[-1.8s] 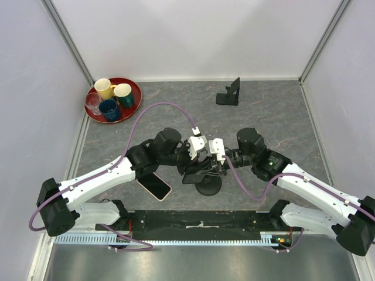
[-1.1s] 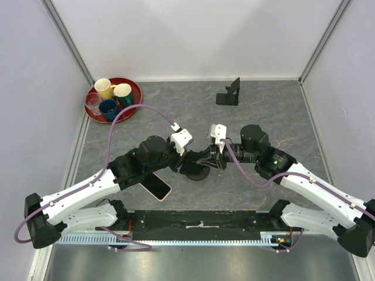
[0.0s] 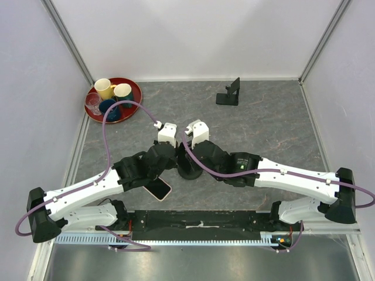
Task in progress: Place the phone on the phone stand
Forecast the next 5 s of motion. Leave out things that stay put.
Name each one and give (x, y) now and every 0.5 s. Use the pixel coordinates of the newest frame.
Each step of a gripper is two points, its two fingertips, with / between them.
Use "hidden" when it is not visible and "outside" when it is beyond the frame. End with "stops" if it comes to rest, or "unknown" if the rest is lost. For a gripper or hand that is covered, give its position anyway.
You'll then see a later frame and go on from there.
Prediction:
black round-base phone stand: (189, 162) (186, 166) (186, 166) (183, 168) (195, 160) (198, 160) (200, 161) (200, 162) (201, 161) (201, 161) (197, 158)
robot's left gripper: (176, 150)/(176, 150) (174, 155)/(174, 155) (171, 157)/(172, 157) (160, 158)/(169, 159) (149, 155)/(158, 155) (162, 150)/(175, 153) (185, 143)/(201, 154) (195, 142)/(207, 159) (195, 139)/(209, 153) (195, 143)/(209, 156) (190, 142)/(204, 152)
robot's right gripper: (191, 152)/(193, 151) (188, 156)/(190, 155) (186, 158)/(188, 157) (184, 159)/(186, 158) (196, 151)/(198, 150) (204, 166)/(217, 158) (214, 162)/(232, 151) (217, 163)/(235, 151) stops

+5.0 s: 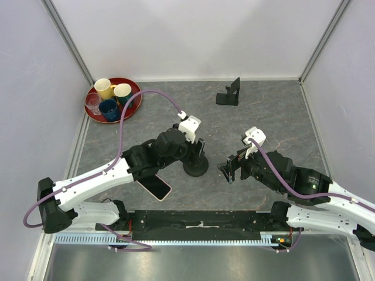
black round-base phone stand: (196, 158) (147, 145) (105, 138) (98, 140) (91, 132) (92, 126) stops
robot's left gripper: (188, 142)/(202, 151) (134, 122)/(152, 117) (87, 129)/(100, 115) (79, 131)/(88, 116) (75, 126)/(81, 111) (75, 118)/(83, 104) (75, 118)/(82, 104) (76, 117)/(85, 100) (72, 112)/(81, 93) (108, 106)/(121, 95) (155, 129)/(167, 129)
robot's right gripper: (218, 164)/(236, 152) (219, 164)/(238, 152) (218, 165)/(236, 152) (211, 166)/(229, 152) (203, 168)/(221, 154) (202, 166)/(220, 153) (201, 166)/(218, 152) (201, 165)/(218, 152) (197, 165)/(214, 152) (193, 137)/(213, 134) (234, 110)/(251, 117)

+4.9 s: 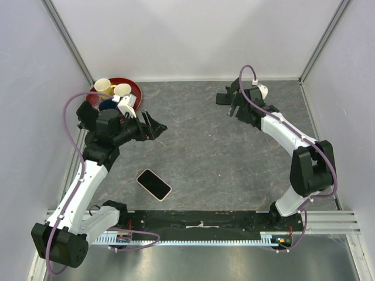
black folding phone stand: (230, 94) (230, 94) (230, 94) (228, 94) (217, 112) (219, 136) (220, 140) (220, 140) (220, 140) (219, 140) (216, 143)
robot's left gripper: (153, 127)/(166, 126) (164, 134)/(175, 136) (166, 134)/(176, 137) (166, 135)/(177, 137) (167, 136)/(177, 138) stops
robot's right gripper: (232, 113)/(249, 120) (232, 92)/(245, 94) (237, 85)/(242, 86) (238, 85)/(240, 85) (218, 100)/(219, 99) (196, 143)/(197, 142) (226, 133)/(241, 141) (242, 137)/(245, 149) (235, 138)/(238, 150) (232, 144)/(233, 150) (229, 143)/(229, 143)

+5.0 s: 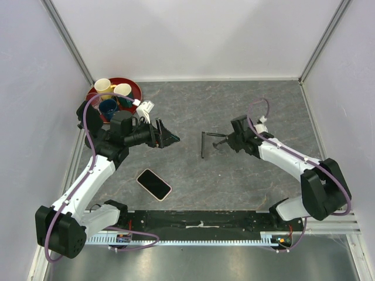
black folding phone stand: (216, 143) hidden hidden hidden (197, 155) (197, 155) (197, 155) (197, 155) (197, 155) (194, 155) (158, 147)
robot's left gripper: (169, 137)/(179, 139) (164, 135)/(175, 137) (157, 132)/(170, 132) (164, 133)/(174, 134) (181, 143)/(190, 144) (184, 144)/(191, 145) (185, 146)/(189, 146) (187, 141)/(193, 142) (188, 145)/(192, 147) (187, 146)/(187, 146) (163, 137)/(163, 137)
robot's right gripper: (228, 140)/(228, 140) (204, 138)/(204, 138) (192, 142)/(208, 143) (189, 147)/(210, 140) (202, 143)/(219, 135) (207, 155)/(223, 144) (207, 158)/(221, 147) stops

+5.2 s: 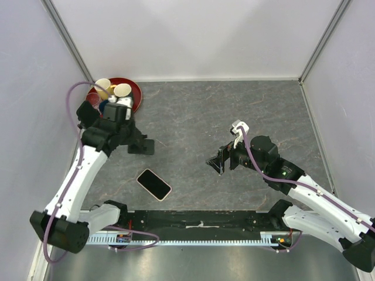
black folding phone stand: (139, 142) (105, 156) (99, 156) (95, 154) (98, 155) (99, 155) (99, 155) (99, 155) (96, 157) (93, 159) (93, 159)
robot's left gripper: (135, 137)/(135, 137) (103, 149)/(103, 149) (91, 147)/(91, 147) (93, 145)/(93, 145) (81, 148)/(90, 148) (74, 146)/(87, 141) (114, 152)/(117, 150) (109, 158)/(110, 156) (102, 158)/(102, 157) (95, 160)/(96, 159) (114, 150)/(123, 143)
robot's right gripper: (207, 161)/(221, 149) (204, 166)/(216, 153) (203, 176)/(212, 160) (202, 181)/(210, 164) (202, 181)/(210, 164) (199, 182)/(208, 165) stops

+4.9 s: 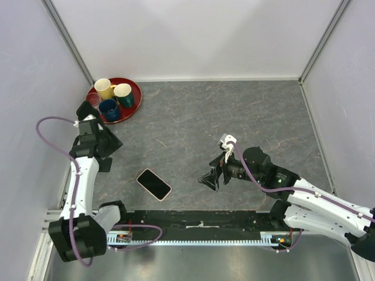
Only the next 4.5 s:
phone in pink case: (154, 184) (154, 184) (154, 184) (154, 184) (154, 184) (155, 184) (157, 184) (170, 178) (182, 171) (194, 163)
robot's left gripper: (113, 150)/(122, 143) (135, 179)/(147, 164) (142, 190)/(154, 174) (146, 191)/(156, 175) (147, 193)/(158, 177) (150, 191)/(159, 178) (151, 191)/(159, 178) (170, 181)/(177, 168) (181, 178)/(186, 164) (185, 169)/(192, 155)
robot's right gripper: (199, 179)/(209, 164) (197, 174)/(211, 162) (198, 174)/(212, 163) (198, 175)/(212, 163) (198, 175)/(212, 163) (198, 175)/(212, 163) (199, 175)/(213, 163) (189, 180)/(202, 170) (188, 176)/(192, 174) (196, 166)/(197, 165)

